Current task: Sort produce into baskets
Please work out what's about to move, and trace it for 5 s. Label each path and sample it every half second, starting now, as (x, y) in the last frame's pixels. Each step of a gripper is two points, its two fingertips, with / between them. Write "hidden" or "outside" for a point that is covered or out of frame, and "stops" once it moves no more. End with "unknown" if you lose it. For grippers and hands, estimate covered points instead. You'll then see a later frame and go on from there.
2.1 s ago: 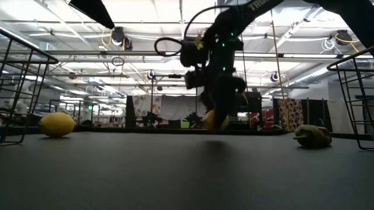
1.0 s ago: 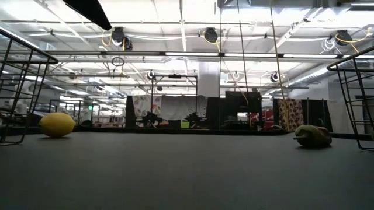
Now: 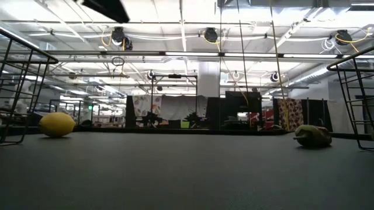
green and red pepper: (313, 136) (313, 136) (313, 136) (313, 136) (314, 136) (314, 136) (298, 132) (275, 124) (215, 76) (121, 8) hidden
left gripper: (128, 21)/(124, 22) (180, 45)/(171, 48) (232, 70)/(217, 73) (284, 94)/(264, 99) (301, 117)/(284, 117) (317, 140)/(303, 135) (311, 139)/(295, 136) (296, 130)/(277, 131) (221, 74)/(211, 76) (123, 7)/(116, 6) outside

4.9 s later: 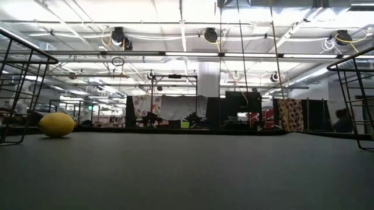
yellow lemon: (57, 124) (57, 124) (57, 124) (57, 124) (57, 124) (57, 124) (57, 124) (57, 124) (55, 125) (60, 125) (89, 111)
left gripper: outside outside outside outside outside outside (81, 65)/(76, 61) (75, 95)/(67, 88) (61, 123)/(53, 114) (50, 138)/(54, 132) (81, 122)/(84, 119)

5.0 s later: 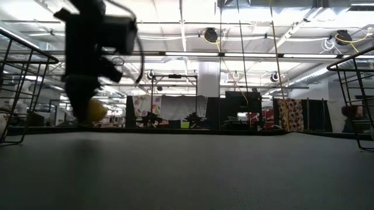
yellow lemon: (89, 111) (157, 47) (203, 92) (283, 126) (370, 131) hidden hidden hidden (373, 136) (351, 67) hidden
left gripper: (81, 122)/(84, 119) (155, 62)/(148, 59) (168, 49)/(165, 52) (173, 45)/(172, 53) (169, 48)/(168, 58) (172, 44)/(171, 55) (170, 43)/(169, 54) (168, 45)/(168, 55) (167, 45)/(168, 55) (160, 58)/(159, 59) (157, 60)/(155, 60)
right gripper: outside outside outside (248, 51)/(228, 57) (317, 41)/(270, 80) (368, 35)/(317, 94) (373, 94)/(348, 132) (373, 131)/(373, 149) (373, 146)/(373, 154) (373, 69)/(323, 92) outside

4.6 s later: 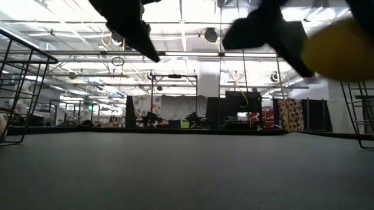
left gripper: (158, 61)/(157, 60) (156, 60)/(155, 61) (154, 60)/(152, 61) (156, 59)/(154, 61) (157, 58)/(156, 59) (158, 57)/(157, 58) (193, 12)/(187, 20) (190, 13)/(186, 19) (168, 22)/(166, 27) (144, 32)/(142, 35) (119, 41)/(118, 44)
right gripper: (373, 50)/(310, 76) outside outside outside outside outside outside (317, 8)/(316, 10) (310, 18)/(309, 21) (300, 32)/(299, 34) (291, 45)/(290, 48)

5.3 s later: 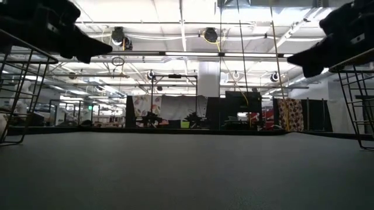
left gripper: (112, 48)/(111, 50) (110, 54)/(109, 56) (106, 54)/(105, 56) (100, 50)/(99, 52) stops
right gripper: (288, 59)/(287, 61) (285, 64)/(285, 66) (290, 57)/(289, 59) (295, 53)/(294, 55) (298, 50)/(297, 53) (298, 47)/(297, 50) (296, 48)/(295, 50) (293, 50)/(292, 52) (292, 54)/(291, 57) stops

